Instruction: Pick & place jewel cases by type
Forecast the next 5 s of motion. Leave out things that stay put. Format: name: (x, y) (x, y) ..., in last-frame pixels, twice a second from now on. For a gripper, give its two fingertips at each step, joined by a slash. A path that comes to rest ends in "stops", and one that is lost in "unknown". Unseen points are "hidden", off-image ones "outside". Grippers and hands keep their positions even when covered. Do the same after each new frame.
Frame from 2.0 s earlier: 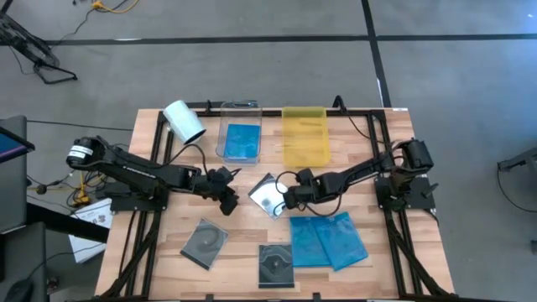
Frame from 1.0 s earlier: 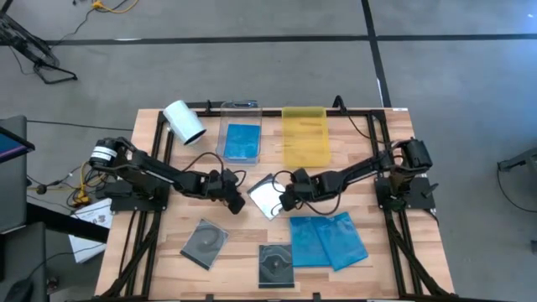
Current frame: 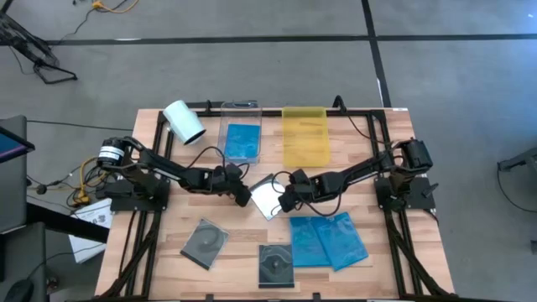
robot's left gripper: (245, 183)/(249, 187) (244, 187)/(248, 191) (244, 192)/(248, 196) (244, 198)/(248, 203) (245, 198)/(248, 202) (239, 190)/(244, 194) (240, 188)/(245, 192) (244, 193)/(248, 197) (244, 194)/(248, 199) stops
robot's right gripper: (289, 194)/(293, 192) (288, 194)/(293, 191) (289, 190)/(294, 188) (290, 192)/(294, 189) (295, 203)/(298, 198) (293, 204)/(296, 200) (292, 208)/(295, 203) (291, 205)/(294, 201) stops

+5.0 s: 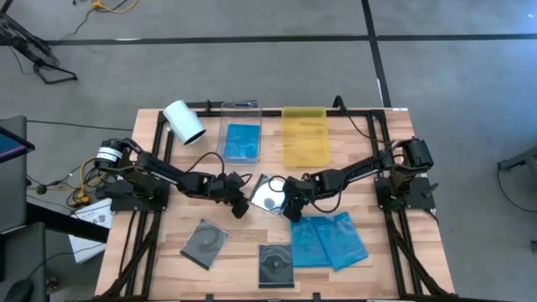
robot's left gripper: (245, 197)/(248, 202) (240, 195)/(244, 200) (251, 198)/(253, 201) (252, 209)/(253, 213) (248, 209)/(249, 213) (248, 204)/(249, 208) (249, 209)/(250, 211) (244, 208)/(245, 210) (246, 204)/(248, 206) (244, 205)/(247, 207) (242, 202)/(247, 205)

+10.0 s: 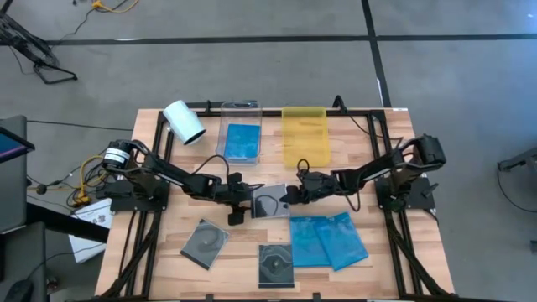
robot's left gripper: (246, 199)/(247, 210) (246, 198)/(247, 209) (246, 197)/(247, 209) (247, 197)/(248, 208) (248, 197)/(250, 208) (247, 198)/(248, 209) (243, 200)/(244, 211) (244, 201)/(246, 210) (244, 201)/(246, 210) (245, 206)/(247, 214) (243, 211)/(245, 218)
robot's right gripper: (279, 200)/(286, 200) (279, 205)/(285, 204) (278, 199)/(283, 198) (286, 196)/(294, 196) (283, 203)/(292, 202) (279, 202)/(287, 202) (276, 213)/(283, 212) (270, 201)/(277, 200) (274, 206)/(281, 205) stops

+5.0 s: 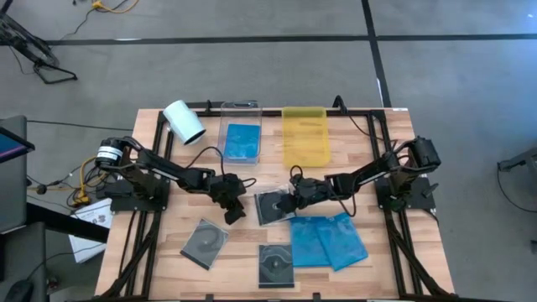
robot's right gripper: (276, 207)/(280, 205) (274, 206)/(277, 204) (274, 205)/(276, 203) (273, 207)/(275, 205) (273, 207)/(275, 204) (276, 207)/(279, 205) (283, 202)/(290, 199) (285, 194)/(291, 191) (281, 203)/(287, 200) (284, 201)/(290, 199) (295, 211)/(302, 209)

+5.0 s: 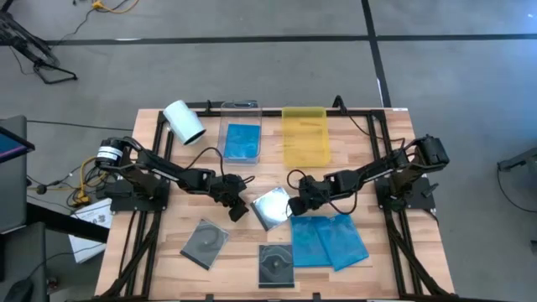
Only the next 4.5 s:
robot's left gripper: (244, 206)/(248, 213) (247, 204)/(250, 210) (248, 202)/(249, 211) (250, 200)/(250, 209) (251, 202)/(250, 209) (252, 204)/(251, 208) (256, 201)/(256, 205) (258, 196)/(258, 200) (259, 197)/(259, 201) (262, 199)/(263, 203)

